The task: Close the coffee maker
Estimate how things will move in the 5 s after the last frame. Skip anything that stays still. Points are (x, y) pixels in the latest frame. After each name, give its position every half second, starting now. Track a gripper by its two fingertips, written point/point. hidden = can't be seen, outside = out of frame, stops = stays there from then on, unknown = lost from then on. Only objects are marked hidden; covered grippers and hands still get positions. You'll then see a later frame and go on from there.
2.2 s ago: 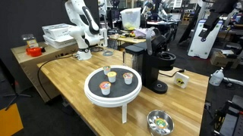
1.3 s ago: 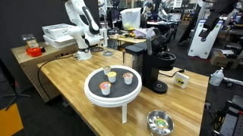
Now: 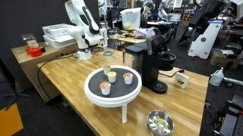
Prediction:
gripper: (192, 40)/(187, 37) (190, 39)/(182, 33) (181, 31)/(172, 22) (181, 31)/(172, 22) (177, 27)/(167, 17) (171, 22)/(160, 11) (171, 22)/(161, 11) (170, 21)/(160, 10) (167, 21)/(158, 9) (162, 26)/(153, 14) (159, 20)/(150, 7)

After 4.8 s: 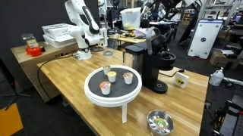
gripper: (159, 21)/(150, 8) (158, 20)/(149, 7) (152, 18)/(146, 9) (150, 18)/(149, 16) (150, 22)/(150, 22) (149, 23)/(149, 23) (150, 25)/(149, 25) (150, 26)/(150, 26) (150, 27)/(150, 27) (154, 26)/(154, 26) (159, 27)/(159, 27)

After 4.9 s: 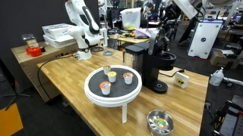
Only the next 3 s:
black coffee maker lid with gray handle: (158, 43) (160, 46) (162, 49) (163, 52) stops
gripper: (158, 27)/(157, 27) (162, 27)/(162, 27) (171, 32)/(171, 32) (181, 52)/(181, 52) (180, 44)/(180, 44) (188, 28)/(188, 27) (191, 28)/(188, 22)

